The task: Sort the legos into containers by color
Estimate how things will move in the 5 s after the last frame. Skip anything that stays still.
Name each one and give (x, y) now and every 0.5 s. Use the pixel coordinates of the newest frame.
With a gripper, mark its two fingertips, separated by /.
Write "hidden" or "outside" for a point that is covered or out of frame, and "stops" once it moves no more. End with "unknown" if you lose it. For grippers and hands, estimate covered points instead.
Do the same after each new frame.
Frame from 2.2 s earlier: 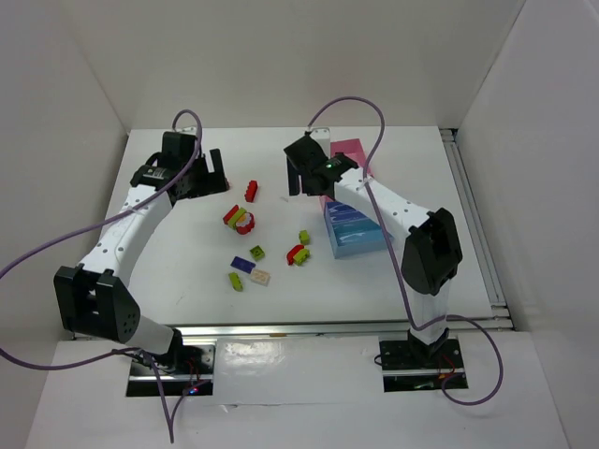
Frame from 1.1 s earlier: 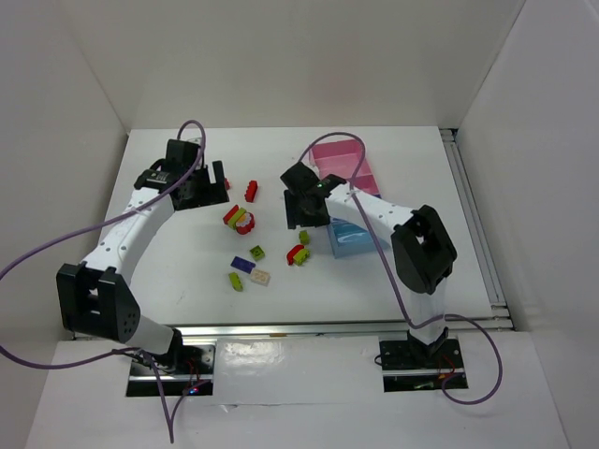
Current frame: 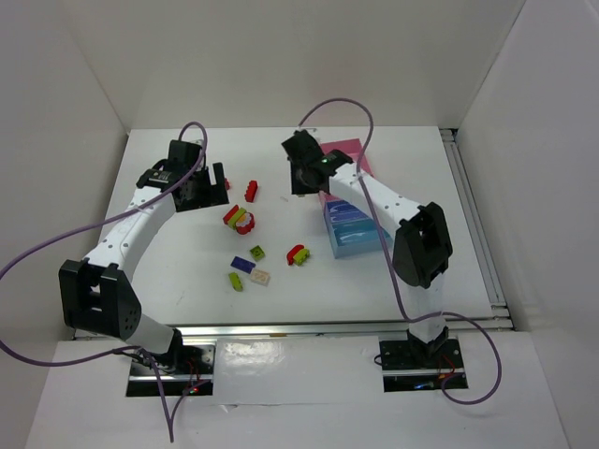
small lime green brick: (301, 192) (342, 182) hidden (353, 192) hidden (353, 192) stops
long red brick: (251, 191) (251, 191) (251, 191) (251, 191) (251, 191) (251, 191) (251, 191) (264, 182) (322, 146) (328, 160) (326, 169)
robot's left gripper: (197, 206)/(226, 200) (195, 206)/(224, 201) (195, 208)/(224, 203) (194, 209)/(223, 203) (203, 208)/(231, 203) (193, 202)/(218, 189) (192, 213)/(216, 199) (197, 200)/(219, 187) (212, 197)/(232, 187) (218, 189)/(237, 180) (225, 185)/(229, 184)
robot's right gripper: (299, 189)/(305, 189) (342, 180)/(348, 180) (334, 188)/(349, 188) (290, 252)/(311, 240) (274, 224)/(296, 216) (248, 187)/(271, 185) (241, 192)/(258, 191) (256, 186)/(263, 185) (320, 133)/(326, 134) (321, 148)/(343, 152) (353, 137)/(377, 143)

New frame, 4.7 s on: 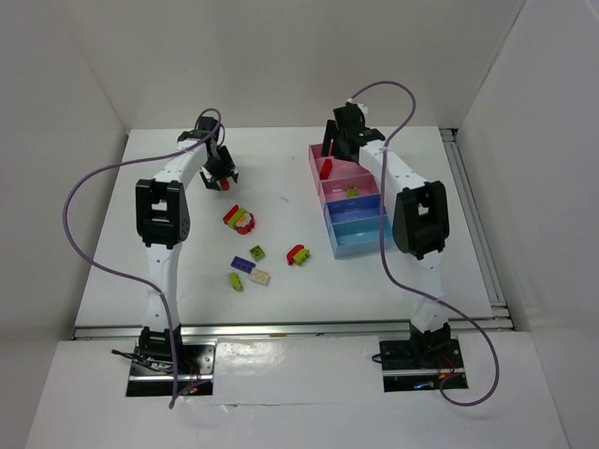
small red brick: (225, 183) (229, 182) (313, 161) (323, 166) (330, 171) hidden hidden (335, 176) (335, 176) hidden (340, 177)
pink and blue compartment tray: (350, 198) (350, 198) (350, 198) (350, 198) (350, 198) (350, 198) (350, 198) (350, 198) (352, 198) (361, 193) (362, 193)
robot's left gripper: (219, 189)/(235, 182) (227, 185)/(232, 183) (306, 163)/(311, 162) (332, 162)/(335, 161) (330, 162)/(347, 154) (286, 148)/(308, 143) (220, 187)/(245, 178) (217, 189)/(242, 179) (220, 190)/(244, 180) (224, 187)/(248, 177) (226, 187)/(250, 178)
robot's right gripper: (329, 153)/(351, 157) (365, 140)/(389, 147) (382, 169)/(406, 178) (389, 172)/(414, 182) (390, 176)/(414, 186) (327, 197)/(353, 195) (296, 228)/(321, 219) (291, 249)/(313, 236) (297, 246)/(316, 235) (339, 235)/(361, 232) (333, 155)/(356, 158)

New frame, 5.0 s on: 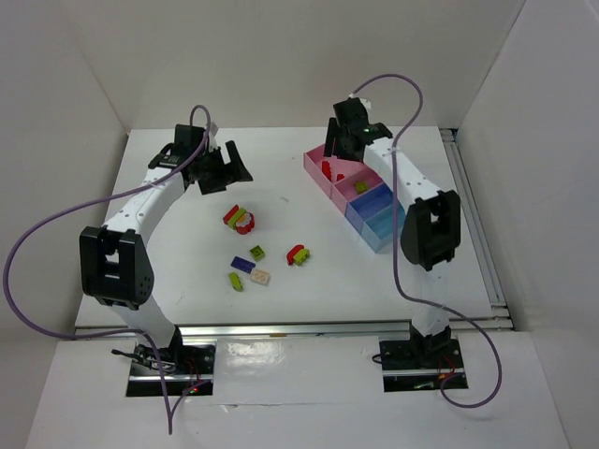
curved red brick: (295, 254) (295, 254) (295, 254) (295, 254) (297, 253) (299, 234) (299, 232) (300, 232) (300, 229) (294, 206) (302, 177)
robot's left gripper: (226, 187)/(250, 178) (225, 188)/(249, 178) (229, 189)/(253, 180) (229, 190)/(253, 182) (241, 198)/(265, 192) (278, 224)/(295, 218) (295, 230)/(306, 223) (297, 238)/(303, 233) (299, 233)/(302, 231) (284, 211)/(287, 208) (295, 182)/(297, 179)
robot's right gripper: (331, 154)/(353, 157) (314, 215)/(337, 209) (298, 259)/(317, 245) (294, 263)/(309, 250) (298, 261)/(310, 251) (301, 240)/(315, 230) (302, 239)/(315, 230) (304, 239)/(317, 231) (305, 236)/(319, 228) (317, 222)/(332, 215) (344, 190)/(360, 189)

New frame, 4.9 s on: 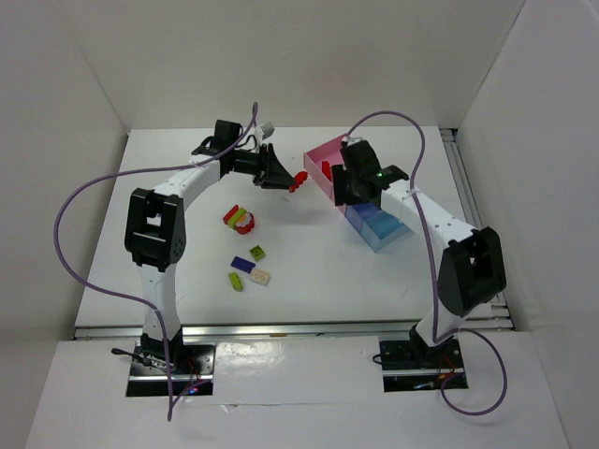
curved red brick: (298, 181) (318, 160) (330, 163) (336, 161) stops
robot's left gripper: (292, 187)/(295, 184) (313, 167)/(316, 163) (328, 166)/(331, 162) (332, 167)/(342, 154) (271, 131)/(289, 121) (196, 208)/(218, 193) (186, 209)/(208, 193) (191, 206)/(211, 190) (213, 214)/(233, 204) (218, 206)/(236, 196) (232, 221)/(248, 213)
robot's right gripper: (339, 200)/(355, 197) (355, 182)/(370, 183) (353, 176)/(378, 178) (362, 168)/(390, 172) (311, 173)/(338, 168) (234, 235)/(256, 218) (243, 226)/(261, 210) (247, 226)/(261, 214) (256, 228)/(271, 217) (274, 223)/(290, 217) (264, 211)/(282, 206)

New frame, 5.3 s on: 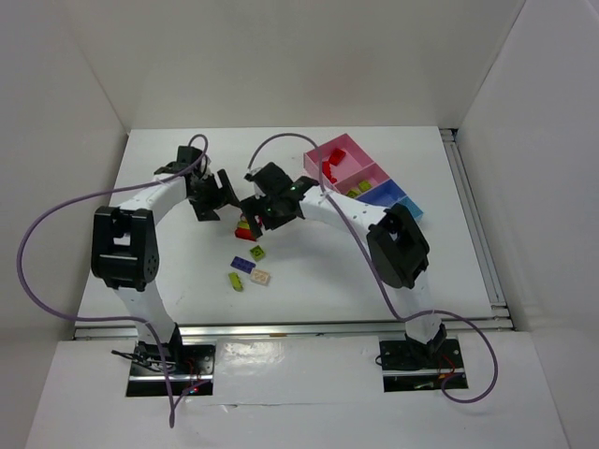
square lime green brick: (257, 253) (257, 253) hidden hidden (360, 184) (363, 183) stops
narrow lime green brick: (236, 281) (236, 281) (236, 281) (236, 281) (236, 281) (236, 281) (235, 280) (234, 277) (274, 225) (318, 195) (352, 178)
robot's left gripper: (219, 218)/(240, 206) (197, 221)/(218, 207) (197, 223)/(218, 210) (201, 225)/(223, 213) (210, 240)/(235, 229) (221, 274)/(247, 266) (226, 283)/(245, 277) (230, 277)/(237, 275) (265, 225)/(271, 224) (335, 185)/(339, 183) (349, 183)/(352, 180)
robot's right gripper: (254, 235)/(275, 224) (253, 259)/(270, 247) (258, 254)/(267, 249) (334, 184)/(345, 184) (355, 183)/(366, 183) (349, 178)/(373, 180) (354, 173)/(379, 176) (354, 174)/(378, 176) (367, 167)/(392, 172) (388, 154)/(413, 161) (397, 160)/(423, 169)

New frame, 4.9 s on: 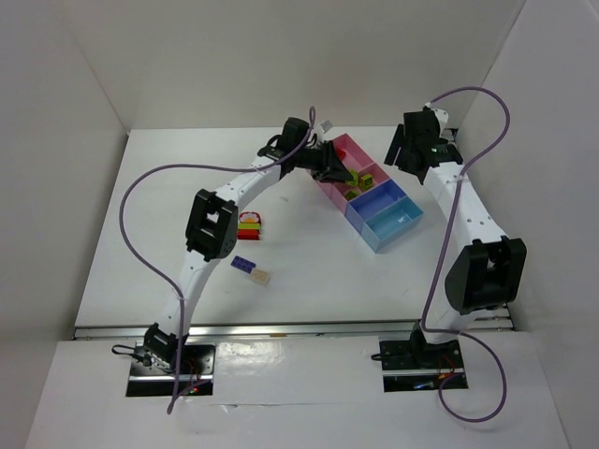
beige brick: (260, 277) (260, 277) (260, 277) hidden hidden hidden hidden hidden hidden (367, 203) (380, 202)
robot's left gripper: (348, 181)/(352, 179) (344, 185)/(357, 176) (274, 172)/(290, 164) (204, 199)/(223, 189) (192, 197)/(212, 188) (192, 202)/(212, 192) (193, 202)/(213, 192) (199, 202)/(219, 193) (204, 200)/(223, 190) (209, 199)/(228, 190) (215, 202)/(238, 192)
robot's right gripper: (396, 160)/(421, 169) (397, 160)/(422, 169) (339, 176)/(365, 177) (265, 264)/(285, 246) (258, 285)/(273, 265) (255, 284)/(264, 272) (264, 281)/(270, 273) (283, 247)/(292, 240) (311, 219)/(321, 215) (367, 197)/(378, 198) (371, 197)/(392, 200)

